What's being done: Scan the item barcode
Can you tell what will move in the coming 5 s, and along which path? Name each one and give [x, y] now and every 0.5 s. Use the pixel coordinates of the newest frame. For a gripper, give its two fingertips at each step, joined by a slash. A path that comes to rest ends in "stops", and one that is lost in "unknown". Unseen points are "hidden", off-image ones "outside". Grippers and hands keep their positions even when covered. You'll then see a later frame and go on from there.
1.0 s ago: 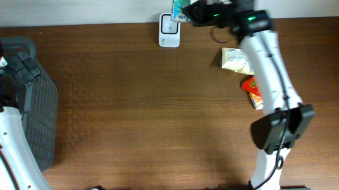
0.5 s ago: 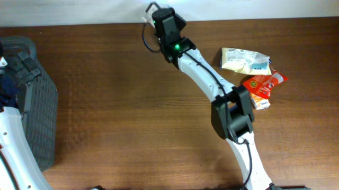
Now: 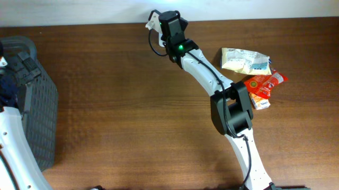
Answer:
teal tissue pack: hidden hidden hidden [205, 41] [249, 80] [243, 102] stops
robot's right gripper: [174, 19]/[174, 18] [173, 23]/[173, 23] [172, 28]/[172, 28] [218, 51]/[218, 51] [264, 84]/[265, 85] [251, 81]/[274, 91] [257, 76]/[289, 78] [256, 74]/[288, 76] [261, 86]/[296, 85] [250, 107]/[281, 106] [240, 115]/[268, 114]

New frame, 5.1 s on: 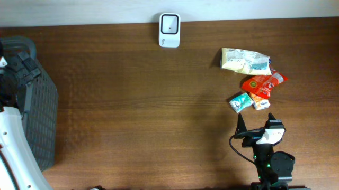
robot's left gripper: outside/[28, 64] outside/[31, 69] [18, 105]/[49, 86] [48, 110]/[79, 101] [69, 117]/[97, 111] [79, 129]/[105, 123] [82, 134]/[107, 128] [81, 125]/[108, 121] [79, 122]/[107, 118] stops

